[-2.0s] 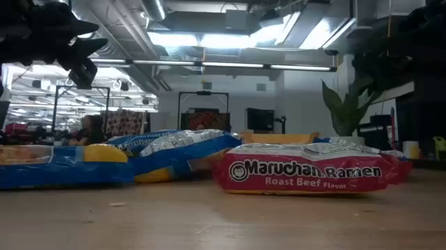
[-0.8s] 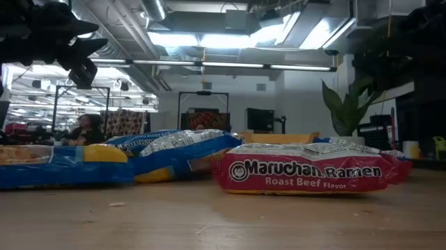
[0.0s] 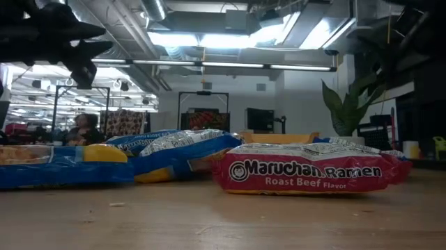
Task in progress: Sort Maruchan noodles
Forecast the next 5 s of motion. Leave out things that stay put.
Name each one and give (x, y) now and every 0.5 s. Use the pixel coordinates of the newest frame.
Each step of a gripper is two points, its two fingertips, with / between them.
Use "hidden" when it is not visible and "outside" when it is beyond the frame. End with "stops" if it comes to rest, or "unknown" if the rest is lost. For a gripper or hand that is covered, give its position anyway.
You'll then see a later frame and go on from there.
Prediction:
blue ramen packet: (359, 157) (359, 157) (359, 157) (359, 157) (359, 158) (360, 159) (361, 158) (359, 147) (365, 88) (438, 15) hidden
robot's left gripper: (113, 44)/(107, 33) (122, 47)/(121, 38) (119, 33)/(117, 23) (123, 17)/(119, 5) outside outside (206, 4)/outside (207, 5)/outside outside stops
robot's right gripper: outside/(355, 32) (355, 17)/(346, 46) (339, 52)/(345, 72) (356, 122)/(358, 134) (373, 136)/(371, 142) (373, 154)/(371, 174) (366, 154)/(361, 173) (360, 154)/(358, 162) (366, 80)/(364, 91) outside outside

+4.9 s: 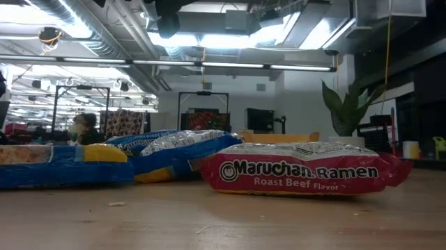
blue ramen packet: (185, 156) (185, 156) (185, 156) (185, 156) (185, 156) (185, 156) (186, 153) (185, 152) (185, 152) (185, 143) (191, 105)
robot's left gripper: outside outside outside (177, 27)/(176, 9) (121, 82)/(115, 69) (153, 123)/(151, 118) (150, 157)/(150, 154) (151, 158)/(151, 155) (157, 156)/(158, 153) (169, 101)/(170, 95) (175, 36)/(175, 29)
robot's right gripper: outside outside outside outside (251, 90)/(265, 116) (223, 108)/(240, 133) (219, 107)/(236, 130) (191, 121)/(210, 147) (185, 131)/(205, 157) (195, 138)/(195, 139) (221, 73)/(222, 75)

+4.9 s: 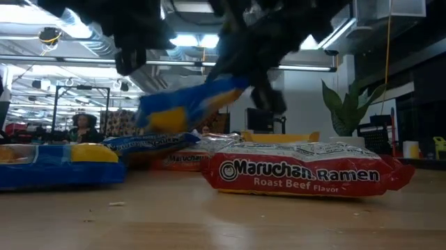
robot's left gripper: (175, 46)/(175, 39) (178, 26)/(178, 20) (181, 34)/(181, 28) (182, 39)/(183, 34) (182, 41)/(183, 36) (180, 39)/(181, 32) (88, 54)/(86, 46) (48, 124)/(48, 124) (19, 157)/(19, 157) (15, 167)/(15, 167) (12, 168)/(12, 168)
robot's right gripper: (202, 92)/(202, 92) outside outside outside outside outside outside (263, 1)/(274, 33) (196, 44)/(214, 80) (126, 72)/(154, 105) (131, 93)/(159, 123)

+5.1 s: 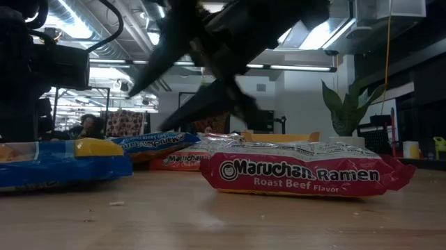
blue ramen packet: (59, 163) (54, 149) (50, 134) (46, 120) (47, 119) (48, 118) (49, 117) (58, 106) (196, 61) (298, 28) hidden
robot's left gripper: (7, 169)/(7, 169) outside (2, 174)/(2, 174) (10, 181)/(10, 181) (12, 180)/(12, 180) (14, 180)/(14, 180) (28, 173)/(28, 173) (50, 138)/(50, 135) (80, 72)/(80, 65) (94, 50)/(94, 43) (105, 55)/(105, 48)
robot's right gripper: (127, 102)/(157, 131) (109, 108)/(139, 139) (101, 116)/(142, 157) (90, 114)/(130, 158) (83, 98)/(106, 108) (42, 115)/(68, 114) (50, 124)/(63, 119) (66, 113)/(71, 112) (170, 54)/(170, 58) outside outside

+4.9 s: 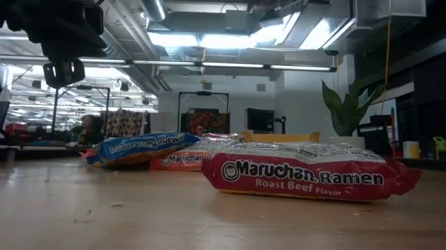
robot's left gripper: (104, 54)/(103, 47) (110, 57)/(110, 51) (111, 59)/(112, 53) (113, 60)/(113, 54) (113, 60)/(113, 54) (113, 60)/(114, 54) (117, 58)/(117, 52) (119, 61)/(120, 58) (103, 119)/(104, 119) (111, 143)/(111, 143) (110, 160)/(110, 160)
robot's right gripper: outside outside outside outside outside outside outside (234, 46)/(250, 61) (142, 77)/(163, 110) (145, 104)/(169, 136) (146, 122)/(168, 153)

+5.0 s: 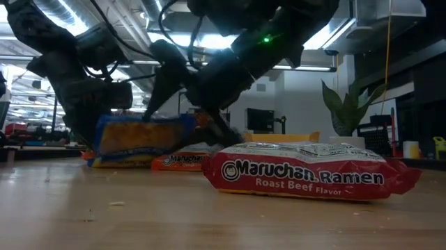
blue ramen packet: (141, 141) (137, 139) (141, 144) (139, 145) (138, 116) (137, 81) (136, 53) hidden hidden hidden hidden
robot's left gripper: (110, 160)/(110, 160) (112, 159)/(112, 159) (123, 152)/(123, 152) (131, 146)/(131, 146) (130, 137)/(130, 137) (138, 68)/(138, 68) (136, 30)/(136, 30) (141, 36)/(141, 36) (144, 41)/(144, 41) (147, 45)/(147, 45) (147, 47)/(147, 47)
robot's right gripper: (146, 122)/(168, 153) (134, 101)/(152, 132) (155, 125)/(173, 152) (154, 132)/(168, 151) (154, 137)/(159, 143) (144, 112)/(146, 114) (192, 37)/(195, 41) outside outside outside outside

